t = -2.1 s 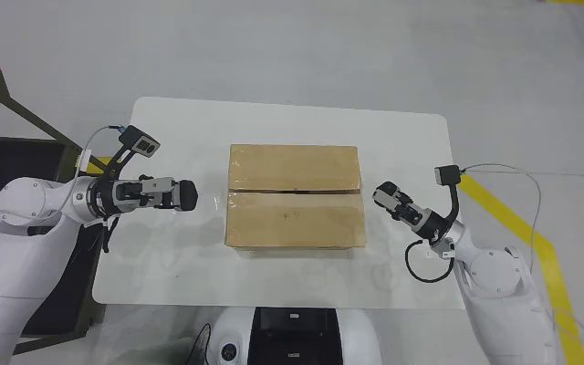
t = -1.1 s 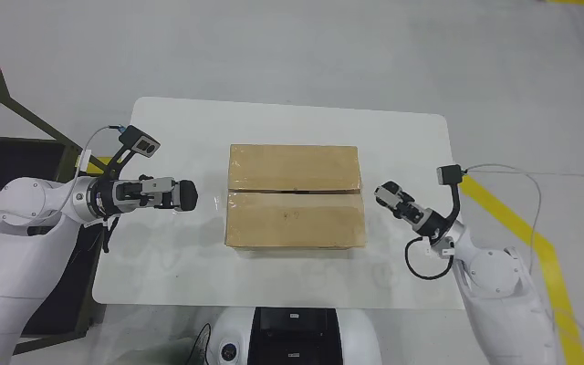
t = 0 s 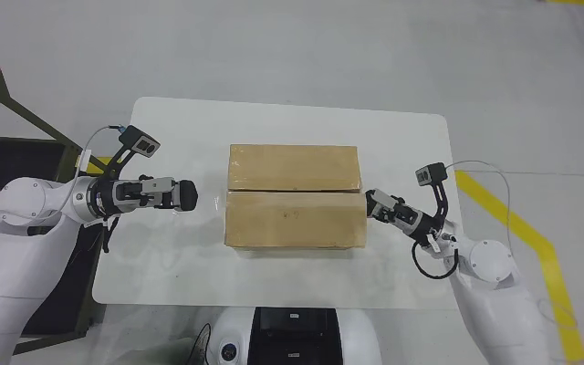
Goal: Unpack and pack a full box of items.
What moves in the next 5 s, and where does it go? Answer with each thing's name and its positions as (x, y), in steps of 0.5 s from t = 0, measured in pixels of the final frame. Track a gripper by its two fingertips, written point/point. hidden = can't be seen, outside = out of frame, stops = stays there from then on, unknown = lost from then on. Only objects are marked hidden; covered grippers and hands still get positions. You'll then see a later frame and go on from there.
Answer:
robot's right gripper: (374, 191)/(360, 199) (385, 196)/(360, 204) (390, 213)/(355, 217) (376, 250)/(343, 252) (340, 294)/(321, 296) (312, 318)/(311, 311) (308, 306)/(315, 297) (302, 306)/(313, 289) (325, 286)/(321, 272) (383, 230)/(372, 231) (412, 215)/(393, 217)

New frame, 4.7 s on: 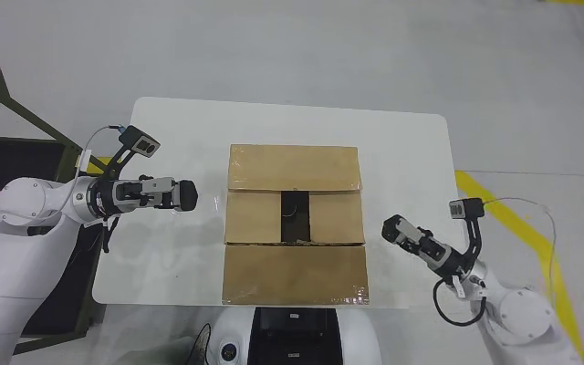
robot's left gripper: (201, 194)/(167, 182) (201, 194)/(167, 182) (222, 208)/(181, 191) (237, 229)/(216, 216) (239, 212)/(224, 196) (240, 196)/(223, 177) (244, 171)/(218, 150) (251, 141)/(217, 113) (258, 123)/(229, 87) (253, 122)/(235, 85) (248, 122)/(235, 85)
robot's right gripper: (399, 221)/(385, 223) (412, 215)/(393, 217) stops

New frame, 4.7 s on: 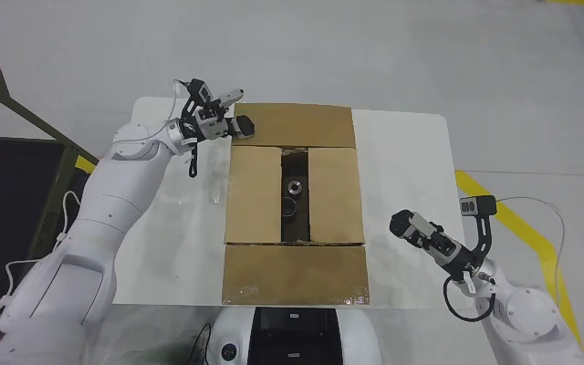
robot's left gripper: (252, 124)/(238, 88) (245, 118)/(233, 81) (244, 131)/(243, 100) (227, 110)/(223, 81) (206, 107)/(191, 81) (180, 138)/(149, 116) (151, 147)/(118, 126) stops
robot's right gripper: (412, 215)/(393, 217) (412, 215)/(393, 217) (412, 215)/(393, 217) (412, 215)/(393, 217) (412, 215)/(393, 217) (412, 215)/(393, 217) (412, 215)/(393, 217) (399, 208)/(381, 213) (325, 207)/(327, 219) (301, 207)/(311, 220) (294, 212)/(307, 222)

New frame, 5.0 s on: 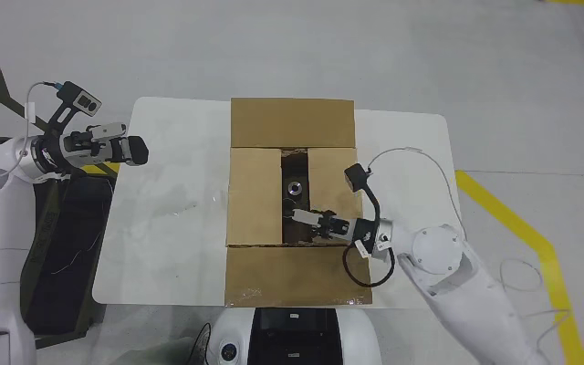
robot's left gripper: (151, 148)/(117, 126) (151, 148)/(117, 126) (151, 148)/(117, 126) (151, 148)/(117, 126) (137, 129)/(95, 105) (148, 118)/(89, 89) (165, 133)/(106, 105) (189, 141)/(140, 116) (188, 154)/(158, 130) (197, 174)/(178, 152) (210, 180)/(197, 158)
robot's right gripper: (294, 212)/(307, 222) (274, 214)/(294, 224) (265, 209)/(282, 221) (266, 202)/(273, 210) (238, 207)/(246, 210) (198, 228)/(215, 224) (183, 244)/(207, 238) (178, 251)/(205, 242) (184, 245)/(208, 234) (237, 218)/(254, 218) (284, 214)/(293, 215)

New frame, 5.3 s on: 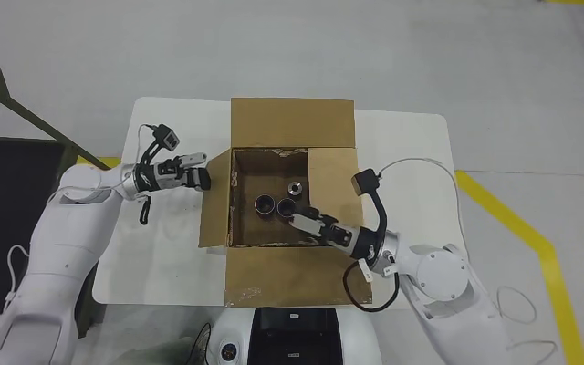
robot's left gripper: (214, 177)/(201, 155) (198, 156)/(178, 135) (209, 144)/(188, 125) (247, 160)/(243, 145) (247, 160)/(243, 146) (270, 157)/(278, 143) (296, 168)/(318, 158) (302, 178)/(335, 178) (306, 177)/(337, 180) (316, 170)/(344, 172) (332, 152)/(355, 164)
robot's right gripper: (294, 218)/(301, 218) (298, 220)/(304, 219) (320, 224)/(322, 220) (343, 236)/(341, 229) (343, 236)/(341, 229) (338, 245)/(337, 234) (342, 259)/(338, 248) (349, 267)/(342, 255) (345, 273)/(338, 260) (338, 280)/(333, 265) (311, 291)/(317, 278)

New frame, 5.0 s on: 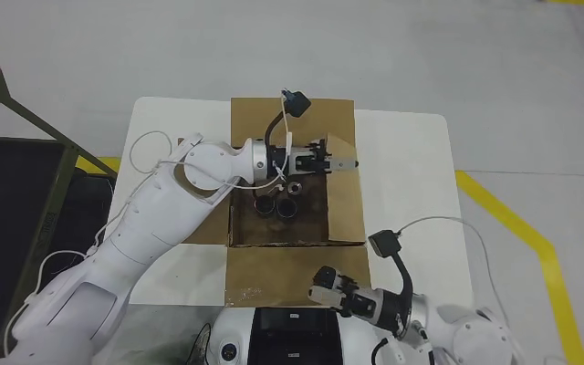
robot's left gripper: (332, 152)/(355, 164) (341, 152)/(364, 165) (341, 147)/(359, 160) (299, 123)/(308, 141) (253, 120)/(251, 130) (208, 135)/(190, 138) (176, 142)/(141, 135) (167, 139)/(137, 122) stops
robot's right gripper: (311, 291)/(317, 278) (321, 260)/(324, 258) (347, 244)/(341, 237) (376, 233)/(372, 223) (371, 224)/(388, 222) (352, 223)/(375, 225) (360, 212)/(387, 213) (345, 206)/(380, 194) (285, 214)/(327, 190) (275, 211)/(320, 187) (269, 223)/(314, 188)

